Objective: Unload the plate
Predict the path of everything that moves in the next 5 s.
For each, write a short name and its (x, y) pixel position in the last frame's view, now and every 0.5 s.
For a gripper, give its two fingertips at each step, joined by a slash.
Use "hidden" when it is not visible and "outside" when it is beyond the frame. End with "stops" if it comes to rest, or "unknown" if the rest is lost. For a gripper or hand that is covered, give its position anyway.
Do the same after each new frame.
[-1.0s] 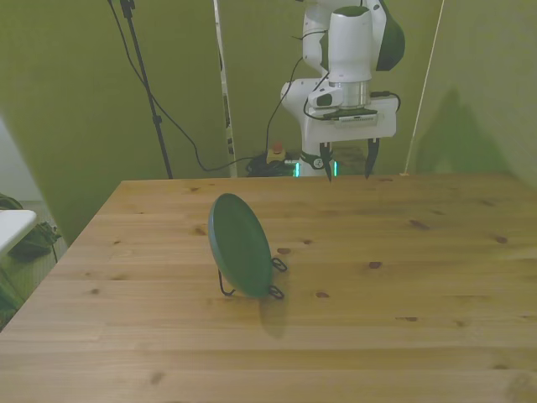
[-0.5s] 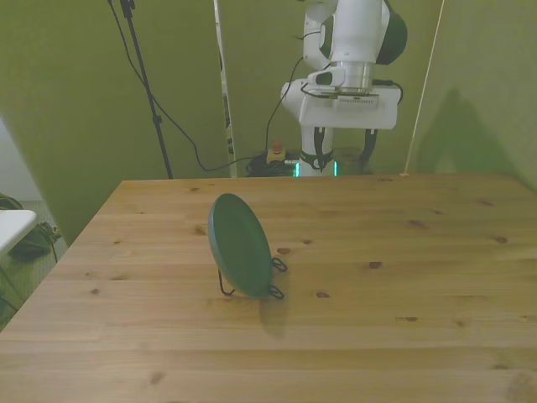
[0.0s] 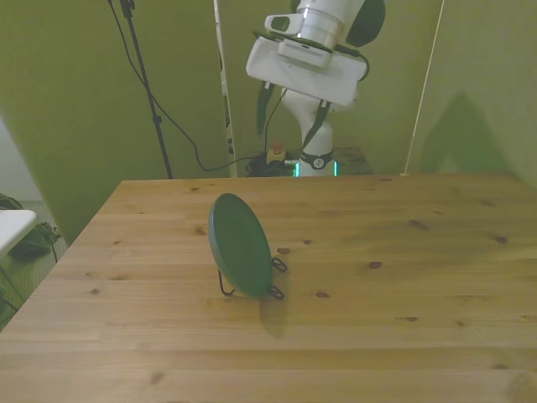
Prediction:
green plate: (240, 245) (240, 245) (240, 245) (240, 245) (240, 245) (240, 245) (241, 246) (246, 247) (261, 242) (301, 247) (393, 280)
black wire plate stand: (247, 266) (247, 266) (247, 266) (247, 266) (247, 266) (247, 266) (247, 267) (252, 269) (255, 269) stops
gripper: (259, 133)/(298, 147) (198, 136)/(234, 154) (198, 166)/(236, 184) (213, 181)/(253, 197) (200, 191)/(237, 208) (199, 195)/(237, 212) (215, 202)/(239, 213) (221, 206)/(229, 209) (220, 202)/(221, 202) (264, 193)/(264, 193) (343, 241)/(343, 241)

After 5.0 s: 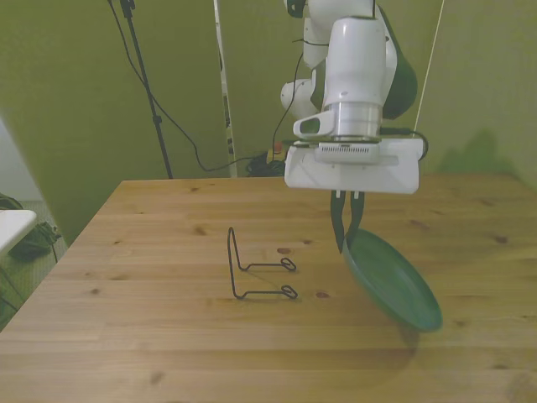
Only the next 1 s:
green plate: (393, 280) (384, 291) (380, 293)
gripper: (343, 241)/(343, 241) (333, 268)/(333, 268) (329, 269)/(329, 269)

